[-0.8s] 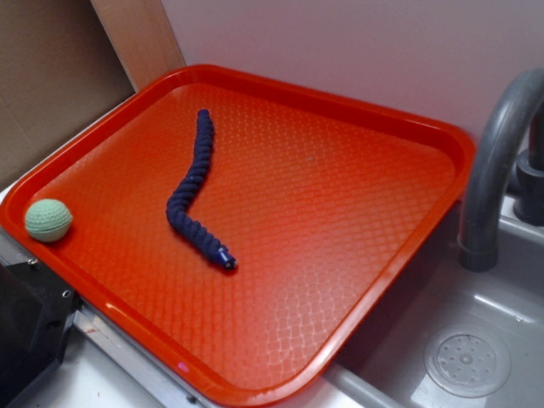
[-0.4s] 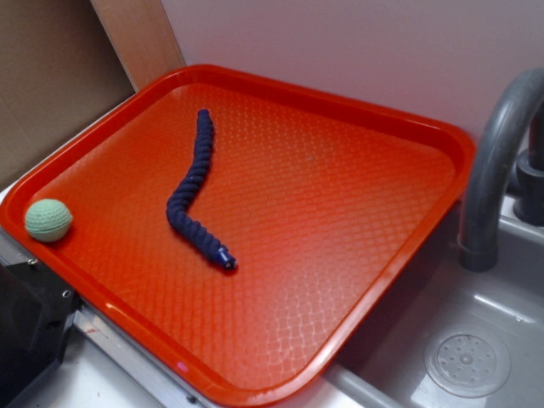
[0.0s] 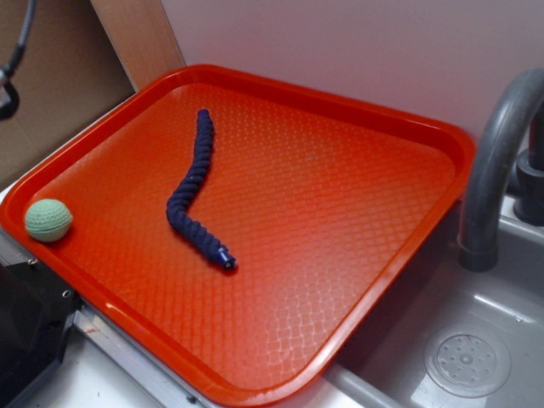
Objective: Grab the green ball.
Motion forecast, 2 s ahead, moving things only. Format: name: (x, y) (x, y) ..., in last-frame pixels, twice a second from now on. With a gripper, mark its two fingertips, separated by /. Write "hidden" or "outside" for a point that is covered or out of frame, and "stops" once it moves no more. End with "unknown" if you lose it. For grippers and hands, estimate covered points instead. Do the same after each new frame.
green ball: (48, 220) (48, 220) (50, 220) (55, 216) (58, 213)
robot's right gripper: outside/(14, 101) (29, 177)/(54, 199) (36, 214)/(57, 238) (48, 221)/(60, 235) (58, 182)/(69, 196)

